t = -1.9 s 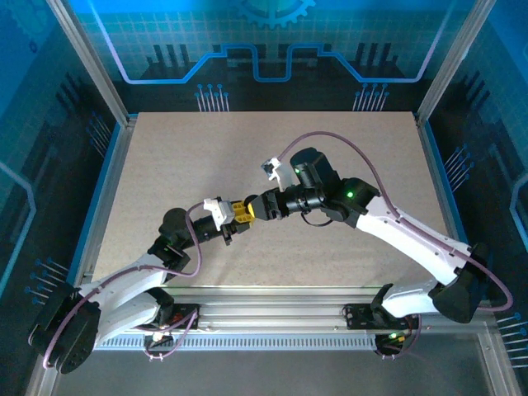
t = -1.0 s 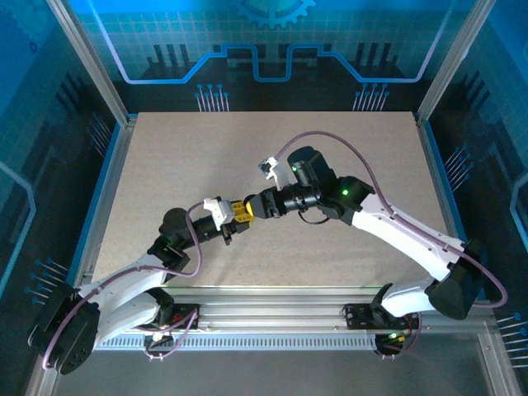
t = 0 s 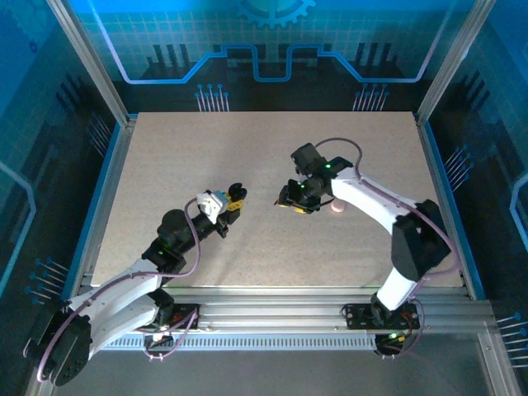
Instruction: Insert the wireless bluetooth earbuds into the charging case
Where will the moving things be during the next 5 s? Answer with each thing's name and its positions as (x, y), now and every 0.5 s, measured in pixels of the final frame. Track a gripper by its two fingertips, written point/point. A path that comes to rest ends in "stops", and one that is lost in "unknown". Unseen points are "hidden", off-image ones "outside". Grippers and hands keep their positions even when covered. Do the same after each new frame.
black round charging case: (238, 192) (233, 191) (232, 191) (232, 191) (232, 191) (233, 192) (241, 197) (251, 195) (261, 193) (266, 191) (265, 189)
black wireless earbud: (277, 202) (278, 201) (278, 201) (278, 201) (278, 201) (280, 203) (285, 205) hidden hidden hidden (291, 243)
robot's left gripper: (238, 196)/(241, 200) (234, 194)/(238, 198) (232, 195)/(236, 198) (232, 195)/(236, 198) (232, 195)/(236, 198) (232, 195)/(236, 199) (241, 202)/(245, 206) (258, 201)/(261, 204) (266, 199)/(268, 203) (267, 196)/(269, 199) (266, 194)/(269, 197)
robot's right gripper: (283, 205)/(295, 209) (276, 195)/(284, 201) (275, 197)/(282, 202) (278, 198)/(284, 203) (278, 199)/(283, 203) (280, 200)/(283, 202) (288, 200)/(292, 203) (296, 188)/(301, 190) (283, 181)/(288, 182) (272, 181)/(277, 181) (272, 183)/(278, 183)

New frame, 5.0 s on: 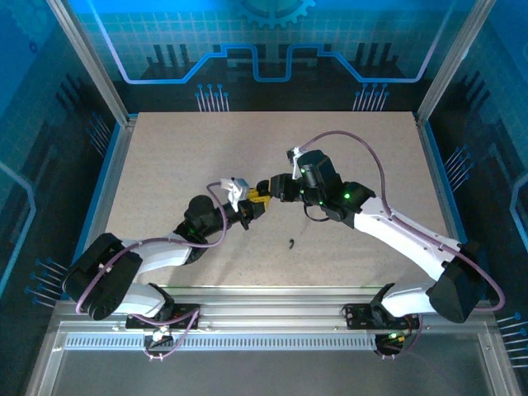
black round charging case: (265, 189) (255, 189) (244, 189) (240, 192) (237, 194) (237, 194) (237, 194) (237, 194) (238, 196) (249, 206) (259, 207)
black wireless earbud: (291, 243) (295, 249) (299, 255) (299, 254) (299, 254) (299, 254) (299, 255) (298, 255) (300, 248) (305, 229) hidden
robot's left gripper: (266, 194)/(269, 197) (256, 187)/(259, 189) (245, 193)/(249, 195) (240, 195)/(244, 198) (238, 199)/(242, 201) (238, 198)/(242, 201) (237, 198)/(241, 200) (237, 198)/(241, 200) (238, 200)/(242, 202) (250, 212)/(254, 215) (261, 211)/(263, 215)
robot's right gripper: (272, 183)/(278, 183) (283, 196)/(291, 197) (298, 243)/(304, 249) (301, 242)/(305, 251) (299, 246)/(304, 258) (300, 251)/(305, 262) (300, 253)/(303, 261) (300, 254)/(301, 258) (304, 249)/(305, 252) (310, 221)/(312, 223) (301, 194)/(304, 196)

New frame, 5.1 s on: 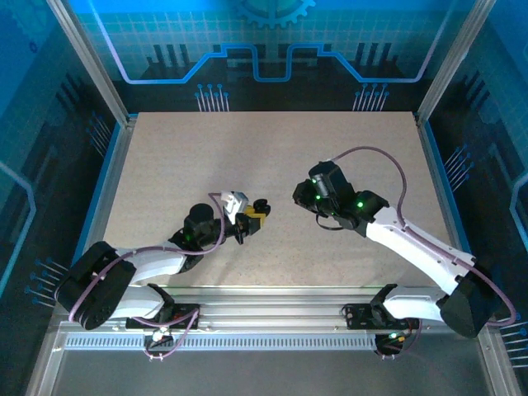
robot's right gripper: (298, 192)/(301, 194) (276, 189)/(279, 190) (271, 195)/(274, 196) (270, 197)/(274, 196) (269, 197)/(272, 197) (267, 199)/(271, 198) (267, 200)/(271, 198) (265, 201)/(273, 199) (262, 194)/(276, 192) (276, 190)/(285, 187) (282, 206)/(289, 192)

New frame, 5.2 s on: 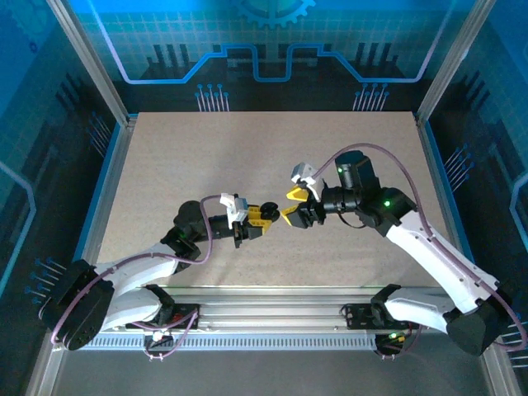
black round charging case: (270, 211) (270, 212) (271, 213) (273, 213) (273, 214) (274, 215) (274, 217) (276, 218) (285, 215) (304, 205) (306, 206)
robot's left gripper: (270, 216)/(271, 221) (270, 216)/(271, 221) (271, 215)/(272, 221) (273, 217)/(274, 223) (273, 217)/(274, 223) (273, 218)/(274, 224) (274, 219)/(275, 224) (275, 218)/(275, 225) (260, 202)/(271, 222) (214, 198)/(238, 203) (210, 199)/(235, 201)
robot's right gripper: (283, 213)/(289, 197) (277, 232)/(281, 215) (279, 224)/(282, 207) (281, 219)/(286, 199) (280, 224)/(284, 204) (278, 226)/(279, 209) (283, 224)/(284, 207) (280, 220)/(280, 215) (293, 214)/(293, 209) (307, 206)/(309, 204) (309, 206)/(312, 205)

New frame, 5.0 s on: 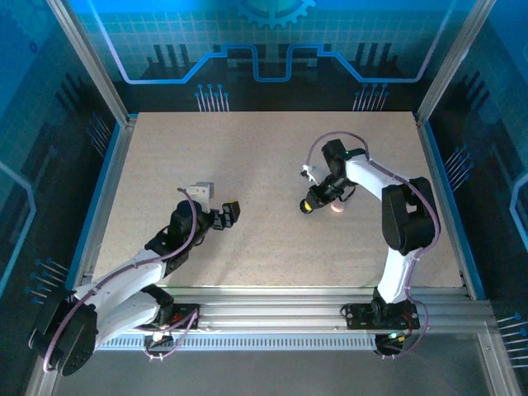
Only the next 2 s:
robot's left gripper: (210, 199)/(235, 201) (205, 197)/(230, 199) (177, 192)/(206, 189) (158, 191)/(188, 185) (164, 190)/(192, 187)
robot's right gripper: (309, 206)/(312, 205) (311, 209)/(316, 208) (313, 199)/(321, 196) (326, 192)/(352, 183) (333, 190)/(360, 182)

